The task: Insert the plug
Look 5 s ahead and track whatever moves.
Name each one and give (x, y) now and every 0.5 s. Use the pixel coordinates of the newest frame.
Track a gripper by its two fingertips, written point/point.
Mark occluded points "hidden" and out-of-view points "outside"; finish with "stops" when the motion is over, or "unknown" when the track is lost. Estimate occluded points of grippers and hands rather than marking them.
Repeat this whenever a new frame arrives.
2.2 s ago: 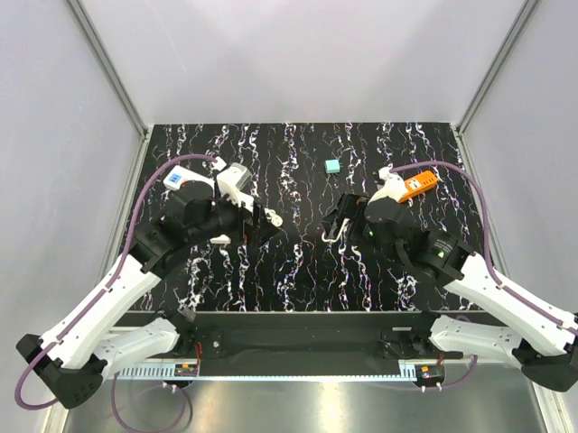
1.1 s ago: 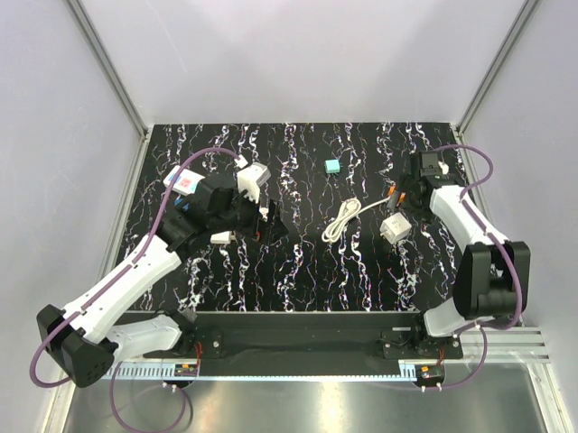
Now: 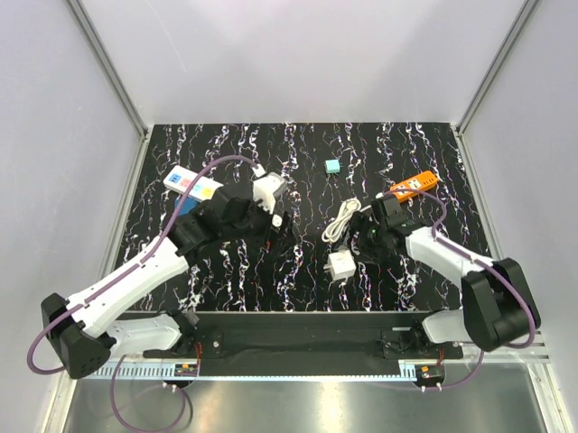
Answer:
white cube plug adapter: (340, 265) (336, 269) (337, 268) (339, 270) (328, 250) (321, 243) (319, 255) (321, 260) (325, 262) (325, 257) (337, 242)
robot's left gripper: (273, 224)/(297, 241) (312, 244)/(329, 268) (331, 256)/(344, 280) (330, 262)/(339, 281) (327, 252)/(336, 266) (317, 243)/(315, 250) (314, 251)/(307, 260) (321, 258)/(314, 264) (325, 261)/(319, 266) (326, 247)/(319, 252) (322, 197)/(326, 204)
robot's right gripper: (337, 247)/(357, 258) (370, 198)/(393, 214) (385, 185)/(409, 201) (387, 185)/(412, 201) (376, 182)/(398, 192) (334, 227)/(340, 192) (343, 263)/(333, 219) (330, 277)/(316, 236) (325, 279)/(316, 244) (319, 265)/(315, 236) (321, 247)/(330, 226)

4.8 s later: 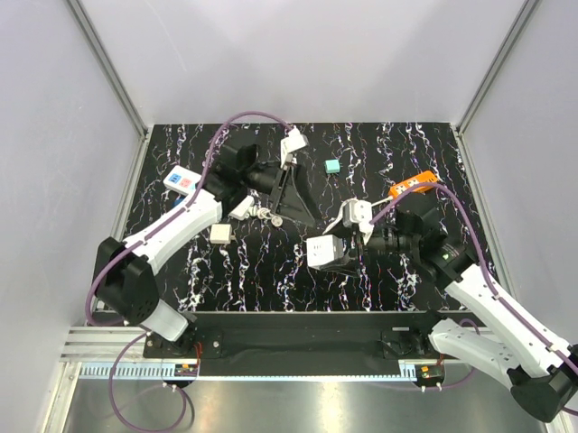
white cube plug adapter: (325, 252) (350, 231) (373, 215) (398, 199) (417, 198) (421, 203) (433, 206) (434, 198) (426, 189) (419, 179) (405, 168)
orange power strip: (414, 186) (414, 186) (414, 186) (414, 186) (418, 185) (407, 198) (404, 202) (404, 202) (399, 200) stops
bundled white power cord: (341, 220) (341, 220) (341, 220) (343, 221) (353, 224) (362, 256) (363, 267) (363, 267) (367, 269) stops
robot's left gripper: (322, 218)/(316, 223) (297, 198)/(313, 203) (282, 200)/(297, 201) (321, 227)/(333, 229) (340, 238)/(343, 239) (350, 282)/(359, 283) (344, 246)/(359, 249) (345, 257)/(353, 258) (353, 270)/(359, 271) (335, 259)/(355, 262) (278, 219)/(306, 229)
robot's right gripper: (321, 265)/(321, 238) (332, 233)/(351, 222) (357, 208)/(381, 211) (400, 181)/(415, 201) (416, 185)/(431, 206) (423, 190)/(435, 211) (430, 193)/(438, 213) (437, 194)/(446, 211) (425, 182)/(434, 199) (429, 176)/(433, 195) (402, 150)/(398, 170)

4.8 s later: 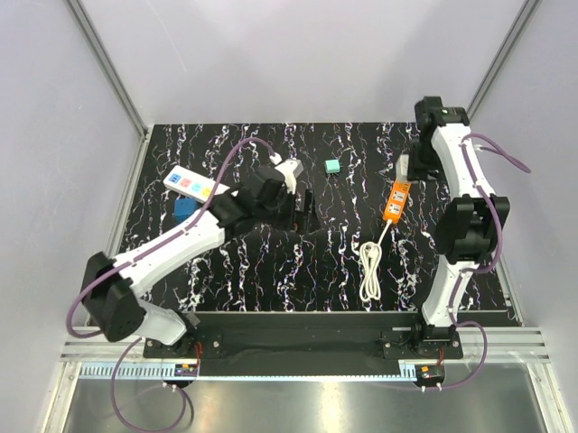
white cube plug adapter: (408, 168) (399, 168) (396, 174) (402, 181) (401, 186) (400, 188) (400, 188) (400, 188) (399, 188) (396, 187) (392, 187)
robot's left gripper: (292, 220)/(320, 226) (259, 219)/(288, 231) (255, 220)/(284, 232) stops
robot's right gripper: (414, 161)/(412, 181) (402, 154)/(396, 172) (401, 169)/(396, 186) (407, 176)/(401, 193) (406, 181)/(400, 198) (405, 183)/(399, 199) (406, 184)/(400, 200) (405, 184)/(399, 200) (405, 185)/(399, 201) (400, 184)/(394, 200) (396, 186)/(391, 201)

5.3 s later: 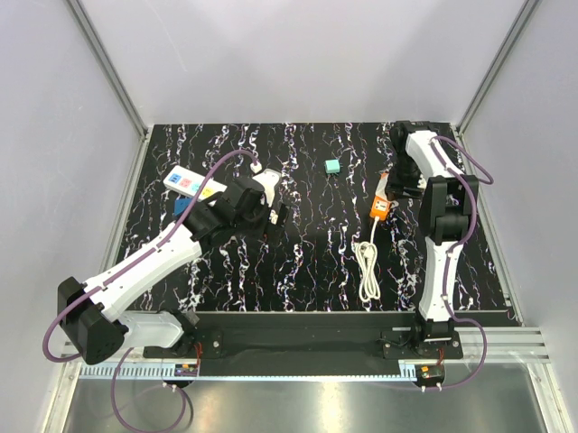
white cube plug adapter: (388, 187) (388, 188) (389, 187) (395, 189) (417, 199) (422, 201) (422, 201) (422, 201) (422, 202) (419, 204) (385, 187)
robot's left gripper: (254, 221)/(283, 234) (255, 221)/(284, 234) (254, 221)/(283, 234) (254, 220)/(283, 233) (253, 222)/(282, 235) (253, 221)/(282, 234) (255, 223)/(283, 236) (259, 224)/(287, 237) (257, 224)/(285, 237) (259, 223)/(287, 235) (273, 186)/(293, 191)
robot's right gripper: (395, 186)/(390, 202) (396, 184)/(392, 200) (399, 171)/(393, 195) (402, 171)/(396, 195) (407, 173)/(405, 197) (409, 171)/(434, 186) (404, 190)/(431, 185) (417, 163)/(442, 175) (423, 189)/(437, 207) (420, 196)/(433, 209) (381, 145)/(384, 162)

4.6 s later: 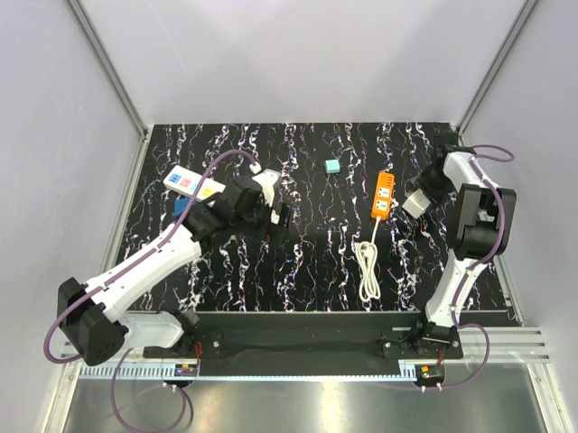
white cube plug adapter: (417, 203) (377, 183) (337, 163) (322, 161) (310, 162) (307, 164) (304, 169) (302, 174) (300, 188) (276, 198) (289, 200)
robot's left gripper: (260, 224)/(288, 235) (281, 172)/(296, 180) (299, 161)/(301, 192) (302, 164)/(305, 204) (305, 158)/(311, 196) (303, 156)/(310, 197) (296, 153)/(304, 197) (297, 160)/(301, 190) (296, 174)/(298, 203) (272, 181)/(276, 212) (285, 193)/(288, 211)
robot's right gripper: (415, 194)/(428, 208) (368, 137)/(367, 152) (340, 144)/(325, 157) (329, 149)/(309, 161) (318, 151)/(299, 163) (317, 151)/(297, 163) (312, 157)/(293, 170) (311, 160)/(291, 173) (311, 156)/(285, 176) (335, 133)/(330, 148) (338, 200)/(346, 171)

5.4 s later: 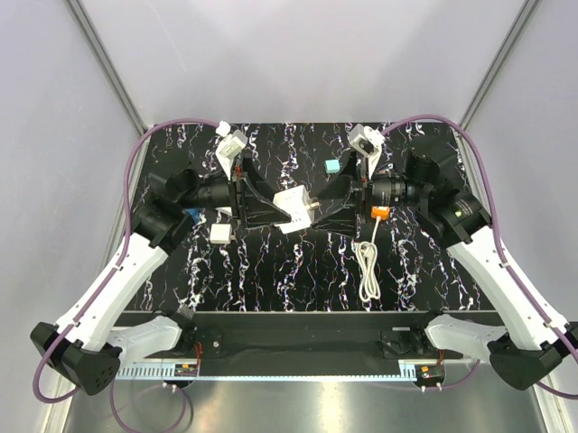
white cube plug adapter: (294, 209) (295, 210) (293, 206) (294, 200) (291, 194) (283, 182) (304, 183) (318, 187) (334, 204) (331, 207) (327, 207)
orange power strip: (383, 196) (383, 196) (383, 196) (383, 196) (383, 196) (383, 196) (371, 194) (343, 215) (342, 216) (341, 216) (335, 219)
bundled white power cord: (368, 271) (368, 271) (368, 271) (368, 271) (368, 271) (368, 271) (367, 270) (363, 292) stops
robot's left gripper: (291, 201)/(291, 215) (293, 203)/(294, 216) (293, 195)/(292, 208) (294, 190)/(291, 203) (284, 181)/(292, 195) (274, 172)/(288, 186) (297, 171)/(305, 190) (315, 179)/(321, 197) (333, 193)/(338, 209) (331, 197)/(337, 213) (328, 198)/(334, 213)
robot's right gripper: (311, 224)/(315, 196) (301, 216)/(304, 202) (299, 210)/(299, 198) (300, 205)/(299, 193) (340, 193)/(359, 196) (377, 184)/(396, 191) (374, 188)/(378, 189) (347, 216)/(358, 219) (382, 197)/(396, 203) (372, 217)/(380, 222) (349, 213)/(353, 215)

